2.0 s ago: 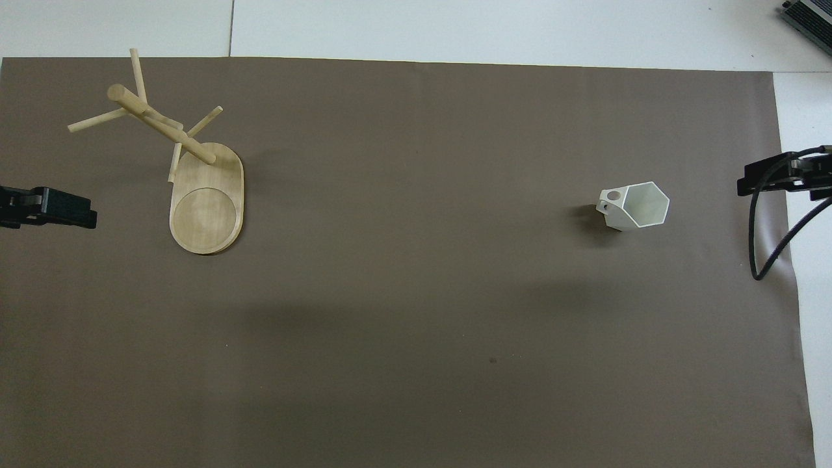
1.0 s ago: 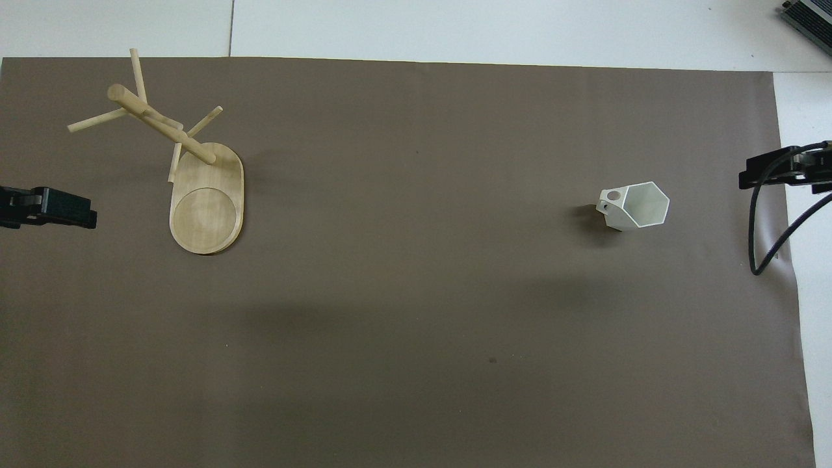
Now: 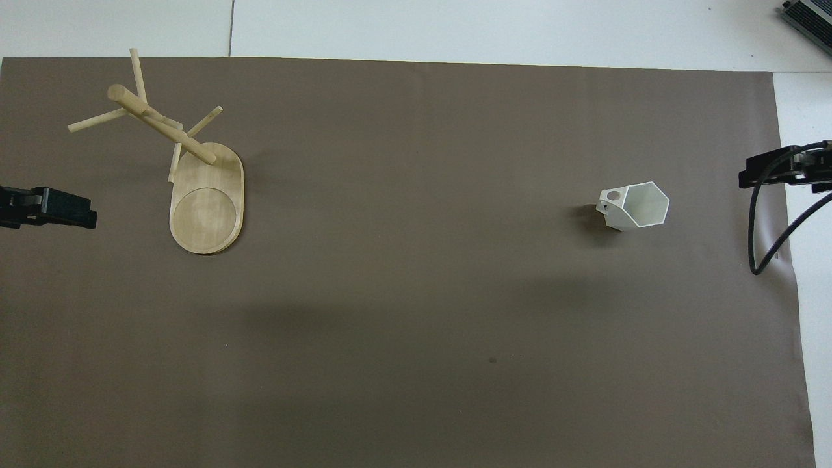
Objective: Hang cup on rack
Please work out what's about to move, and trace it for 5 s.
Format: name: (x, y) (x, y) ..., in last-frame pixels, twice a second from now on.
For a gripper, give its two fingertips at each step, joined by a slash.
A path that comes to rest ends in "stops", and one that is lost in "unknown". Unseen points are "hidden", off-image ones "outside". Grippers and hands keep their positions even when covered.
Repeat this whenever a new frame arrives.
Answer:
right gripper: (738, 179)/(747, 182) (735, 179)/(744, 182) (711, 181)/(718, 182) (679, 196)/(683, 194) (658, 203)/(662, 202) (649, 205)/(655, 205) (647, 201)/(652, 204) (645, 201)/(650, 205) (645, 203)/(650, 206) (651, 204)/(653, 207) (654, 204)/(655, 207)

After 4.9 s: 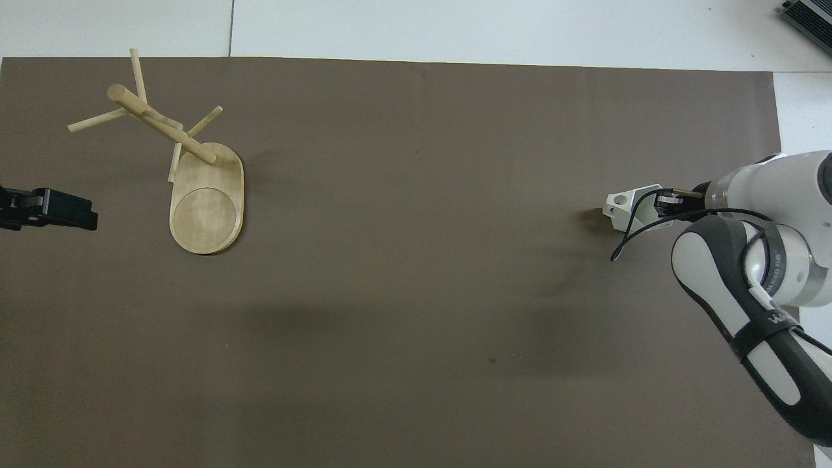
white hexagonal cup: (638, 208) (638, 208) (628, 195) (569, 194) (505, 201) (432, 211) (371, 221) (347, 228) (344, 229) (340, 224) (325, 225)
left gripper: (98, 221)/(62, 218) (120, 233)/(50, 254) (156, 243)/(100, 290) (193, 244)/(157, 308) (233, 224)/(220, 297) (287, 197)/(288, 270) (328, 194)/(330, 266) (338, 198)/(340, 265) (336, 203)/(340, 262) (332, 203)/(339, 259) (315, 204)/(324, 258)
right gripper: (654, 204)/(655, 207) (654, 204)/(655, 207) (647, 189)/(650, 192) (591, 190)/(594, 193) (530, 197)/(533, 200) (459, 208)/(462, 211) (398, 219)/(400, 221) (374, 226)/(376, 228) (372, 226)/(374, 228) (364, 223)/(374, 227) (352, 222)/(370, 227)

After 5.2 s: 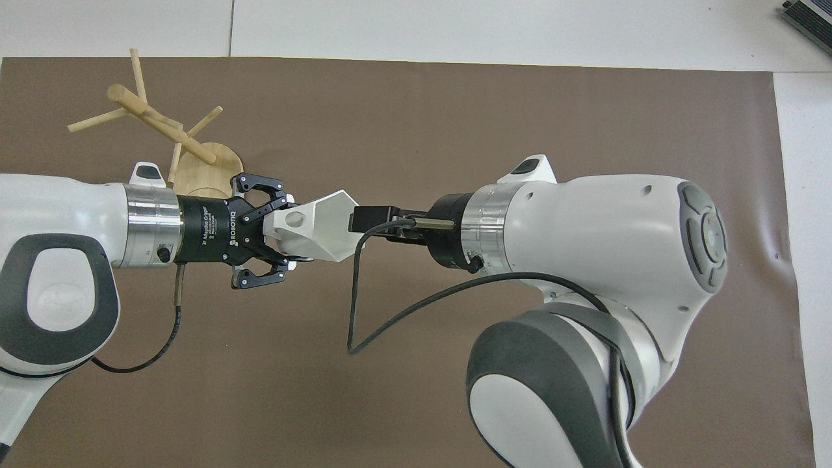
white hexagonal cup: (315, 227) (274, 212) (252, 188) (236, 168) (222, 155) (214, 144) (205, 136) (202, 133) (193, 131) (195, 135) (187, 133)
left gripper: (304, 205)/(313, 259) (253, 198)/(270, 245) (226, 186)/(256, 225) (210, 175)/(250, 207) (196, 167)/(241, 195) (190, 160)/(236, 184) (182, 154)/(230, 176) (179, 152)/(228, 173) (172, 151)/(220, 170) (168, 151)/(222, 173) (162, 149)/(217, 175)
right gripper: (348, 221)/(368, 226) (360, 213)/(378, 218) (411, 188)/(427, 193) (492, 174)/(506, 178) (572, 181)/(584, 184) (629, 192)/(641, 192) (660, 202)/(672, 202) (685, 205)/(697, 205) (718, 199)/(730, 199) (732, 194)/(744, 194) (733, 194)/(745, 194)

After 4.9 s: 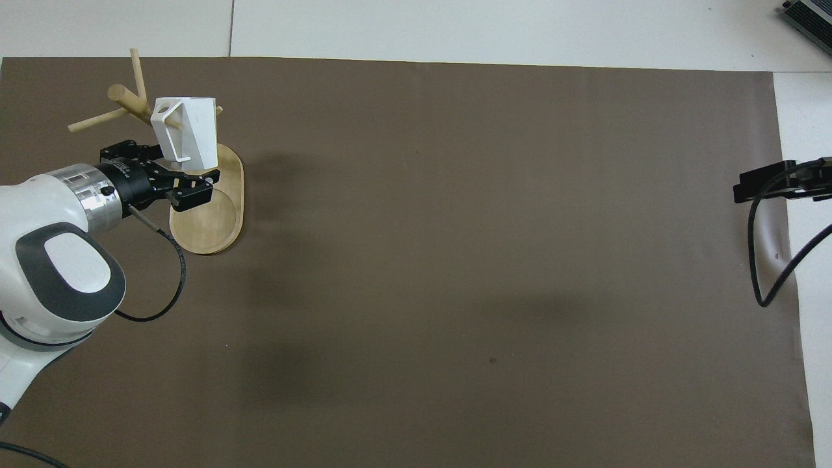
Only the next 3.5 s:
left gripper: (162, 149)/(218, 173) (156, 146)/(210, 185) (144, 161)/(179, 219) (125, 164)/(135, 237) (98, 170)/(60, 234) (99, 213)/(29, 239) (82, 234)/(50, 231) (87, 235)/(54, 232)

